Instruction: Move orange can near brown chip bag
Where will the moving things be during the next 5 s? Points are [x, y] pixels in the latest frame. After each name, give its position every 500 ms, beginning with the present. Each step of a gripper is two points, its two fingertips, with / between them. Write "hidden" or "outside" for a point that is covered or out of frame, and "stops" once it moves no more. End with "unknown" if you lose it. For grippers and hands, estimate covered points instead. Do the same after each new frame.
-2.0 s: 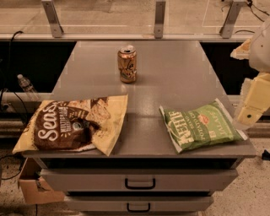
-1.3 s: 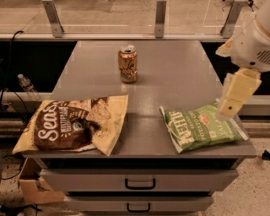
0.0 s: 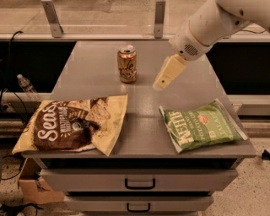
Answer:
orange soda can: [127, 64] [127, 64] [127, 64] [127, 64] [127, 64] [128, 64] [128, 64] [124, 63] [121, 60] [117, 59] [111, 60]
robot gripper with yellow fingers: [157, 88]/[170, 42] [145, 83]/[164, 42] [144, 81]/[163, 41] [135, 80]/[155, 40] [129, 78]/[150, 41] [125, 74]/[143, 45] [124, 67]/[130, 53] [120, 65]/[127, 51] [118, 63]/[124, 49] [115, 62]/[120, 47] [108, 64]/[113, 48]

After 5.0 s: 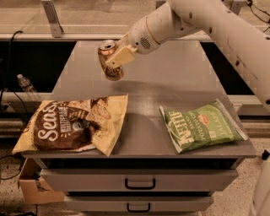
orange soda can: [111, 60] [109, 61] [101, 67] [92, 75] [88, 80] [84, 84] [82, 86] [83, 88] [88, 89] stops
brown and yellow chip bag: [75, 125] [75, 125] [75, 125] [75, 125] [74, 125] [74, 126] [74, 126] [73, 128] [72, 132] stops
robot gripper with yellow fingers: [108, 64]/[113, 48] [106, 65]/[110, 49] [98, 72]/[102, 55] [90, 79]/[94, 62] [86, 85]/[90, 67] [83, 90]/[86, 71] [81, 92]/[84, 73] [82, 96]/[85, 71] [86, 105]/[88, 60] [89, 104]/[91, 57] [106, 99]/[109, 47]

